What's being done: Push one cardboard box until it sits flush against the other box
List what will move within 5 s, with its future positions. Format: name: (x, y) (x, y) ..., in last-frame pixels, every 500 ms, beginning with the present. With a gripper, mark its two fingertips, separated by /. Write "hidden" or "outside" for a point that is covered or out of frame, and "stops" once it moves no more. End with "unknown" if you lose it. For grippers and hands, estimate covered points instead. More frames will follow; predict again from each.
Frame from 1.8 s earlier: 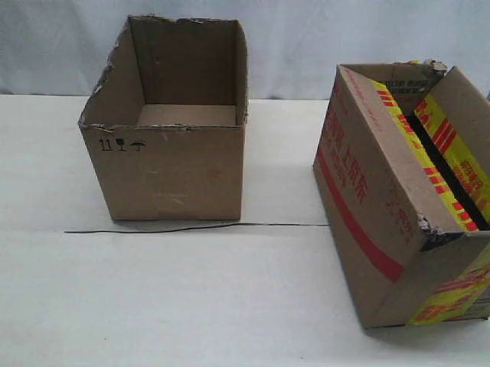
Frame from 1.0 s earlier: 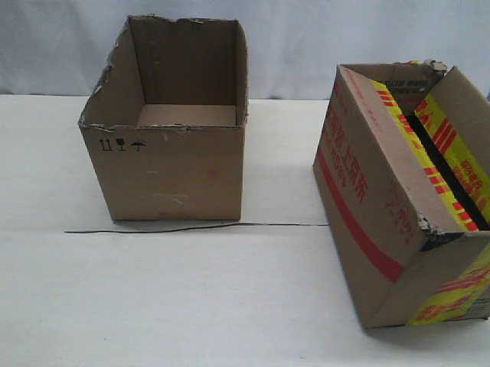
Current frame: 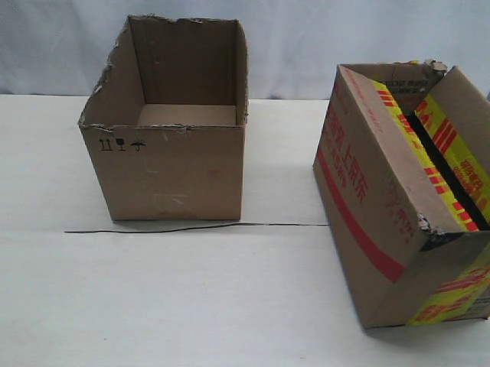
cardboard box with yellow tape: (417, 194) (392, 165) (376, 149) (363, 133) (363, 125) (363, 125) (359, 125) (349, 125) (328, 125) (313, 122) (309, 120)
robot's right gripper: outside (481, 229)/(481, 229) (439, 196)/(439, 196) (395, 179)/(395, 179) (435, 116)/(435, 116) outside (432, 133)/(432, 133) (405, 138)/(405, 138) (372, 141)/(372, 141) (361, 127)/(361, 127) (343, 129)/(343, 129)

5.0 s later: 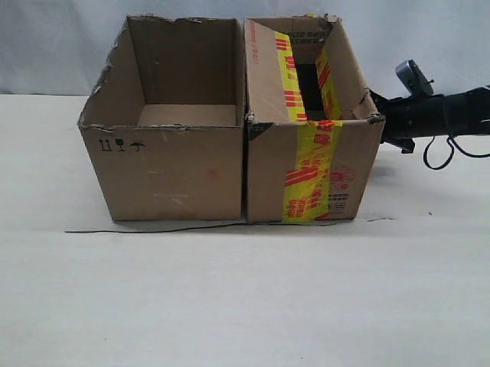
robot's right gripper: (343, 129)/(343, 129) (346, 135)/(346, 135) (375, 123)/(375, 123) (435, 84)/(435, 84) outside outside outside outside outside outside outside

